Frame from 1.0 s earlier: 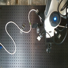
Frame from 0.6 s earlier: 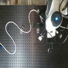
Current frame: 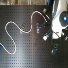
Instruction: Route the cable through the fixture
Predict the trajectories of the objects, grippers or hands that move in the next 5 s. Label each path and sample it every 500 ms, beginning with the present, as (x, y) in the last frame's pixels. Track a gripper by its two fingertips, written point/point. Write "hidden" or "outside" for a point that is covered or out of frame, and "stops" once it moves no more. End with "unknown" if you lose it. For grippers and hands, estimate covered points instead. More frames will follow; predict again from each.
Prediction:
robot gripper: (52, 26)/(52, 25) (51, 29)/(52, 28) (50, 33)/(51, 32) (51, 32)/(52, 31) (52, 30)/(53, 30) (53, 29)/(55, 29) (53, 27)/(54, 27) (52, 25)/(54, 24) (53, 22)/(55, 22) (53, 20)/(55, 21) (52, 20)/(54, 21)

